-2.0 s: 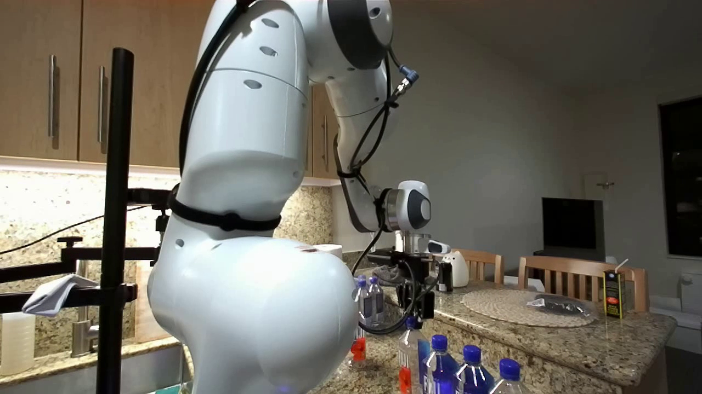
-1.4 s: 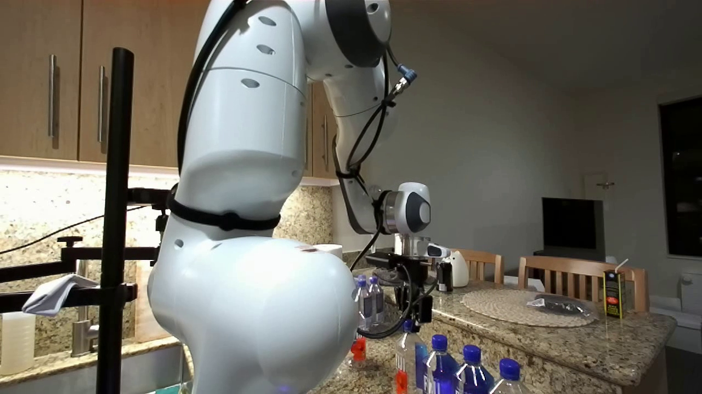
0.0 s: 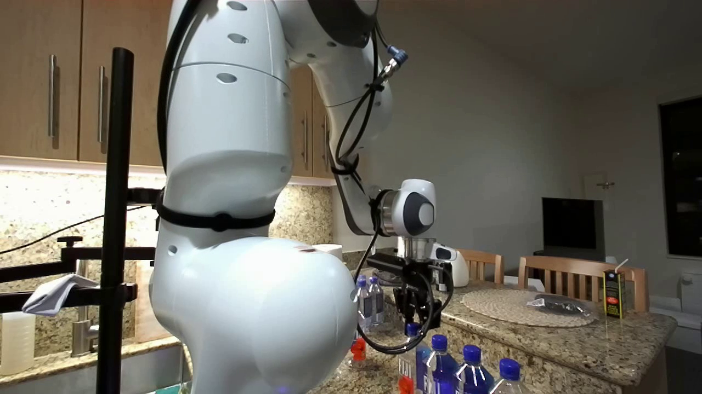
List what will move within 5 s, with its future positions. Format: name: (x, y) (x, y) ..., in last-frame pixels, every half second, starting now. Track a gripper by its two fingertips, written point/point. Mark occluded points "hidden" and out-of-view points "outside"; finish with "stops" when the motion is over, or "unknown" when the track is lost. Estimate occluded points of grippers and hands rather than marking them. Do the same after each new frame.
gripper: (420, 341)/(410, 336) (421, 342)/(412, 336) (424, 344)/(414, 338) (425, 344)/(413, 337) (431, 344)/(407, 331) (433, 339)/(407, 326) (435, 317)/(411, 305) (424, 295)/(401, 286) (403, 300)/(382, 292) (392, 301)/(371, 295) (374, 296)/(354, 292)

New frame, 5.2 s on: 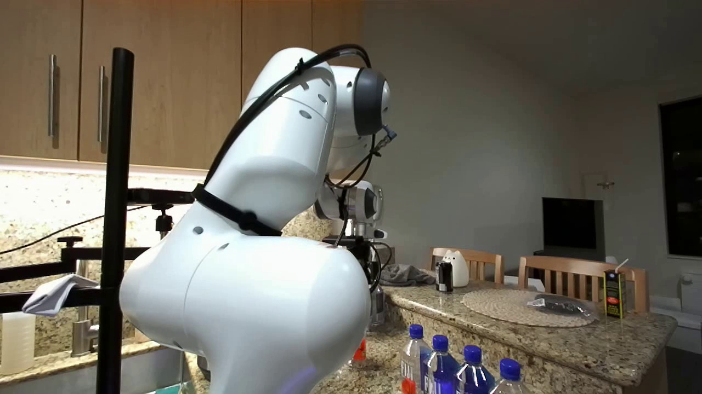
Fiji water bottle with blue cap: (354, 335) (354, 335) (355, 334) (356, 333) (356, 333) (357, 332) (361, 327) (369, 319) (373, 315) (374, 320) (375, 328)
gripper: (368, 297)/(346, 293) (367, 302)/(344, 298) (363, 316)/(344, 312) (360, 313)/(349, 310) (360, 311)/(351, 308) (359, 310)/(350, 308) (361, 309)/(351, 307) (371, 296)/(362, 295) (377, 293)/(368, 290) (376, 295)/(368, 292) (375, 302)/(369, 300)

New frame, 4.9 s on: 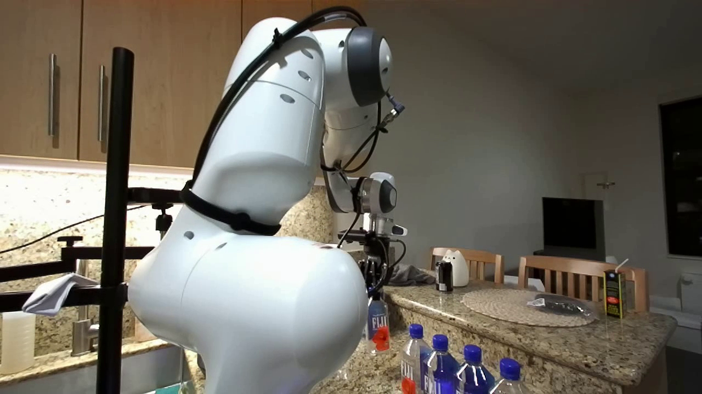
Fiji water bottle with blue cap: (376, 325) (370, 335) (365, 340) (367, 341) (374, 347) (381, 359) (389, 361) stops
gripper: (376, 301)/(369, 298) (366, 314)/(363, 310) (361, 315)/(360, 310) (361, 318)/(360, 313) (371, 320)/(372, 315) (377, 330)/(380, 326) (387, 331)/(391, 327) (388, 331)/(393, 327) (386, 334)/(394, 327) (383, 334)/(395, 324) (386, 326)/(397, 315)

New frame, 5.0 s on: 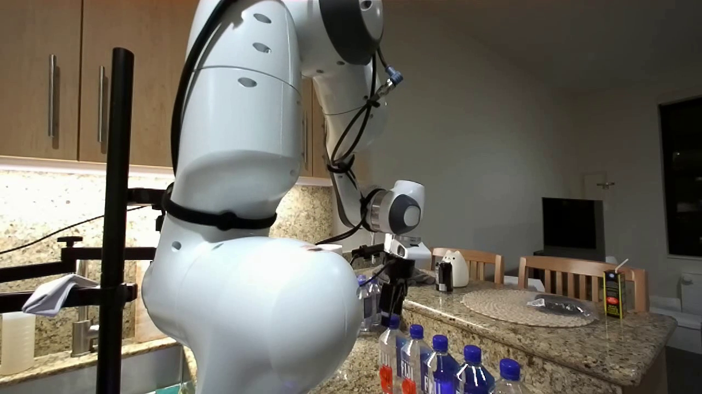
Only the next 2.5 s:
gripper: (386, 326)/(397, 315) (400, 296)/(403, 284) (398, 280)/(390, 266) (419, 282)/(397, 272) (465, 285)/(429, 285) (466, 283)/(431, 284)

